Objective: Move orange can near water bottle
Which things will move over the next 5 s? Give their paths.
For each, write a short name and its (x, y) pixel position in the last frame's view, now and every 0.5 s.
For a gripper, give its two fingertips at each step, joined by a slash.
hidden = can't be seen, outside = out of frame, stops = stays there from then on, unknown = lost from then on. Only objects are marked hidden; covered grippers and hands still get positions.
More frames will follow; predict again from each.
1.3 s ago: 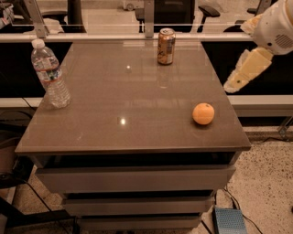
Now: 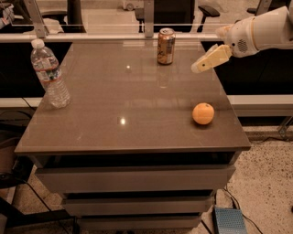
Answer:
orange soda can: (166, 47) (166, 47) (166, 47) (166, 47) (166, 47) (164, 47) (162, 47) (153, 45) (144, 44) (126, 49) (114, 55)
robot gripper: (194, 69)/(217, 32) (185, 66)/(209, 33) (167, 60)/(190, 34) (156, 61)/(177, 36) (151, 58)/(170, 37) (150, 53)/(163, 39) (154, 48)/(158, 41) (145, 48)/(149, 40) (136, 47)/(141, 38) (117, 51)/(123, 41) (105, 57)/(110, 46)

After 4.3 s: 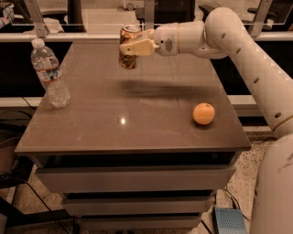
orange soda can: (130, 47) (118, 53) (114, 53) (98, 60) (85, 68) (78, 76) (76, 82) (77, 84) stops
robot gripper: (121, 48)/(127, 40) (109, 55)/(114, 44) (105, 56)/(111, 45) (90, 63)/(95, 51) (77, 71)/(83, 58) (69, 80)/(75, 66) (67, 87)/(73, 72) (69, 88)/(75, 73) (70, 89)/(76, 74) (72, 92)/(79, 71) (76, 99)/(86, 64)

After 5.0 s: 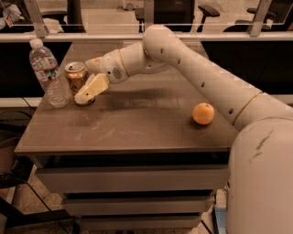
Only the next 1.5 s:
robot gripper: (76, 99)/(86, 64) (94, 97)/(107, 60) (117, 93)/(134, 56) (131, 91)/(152, 53)

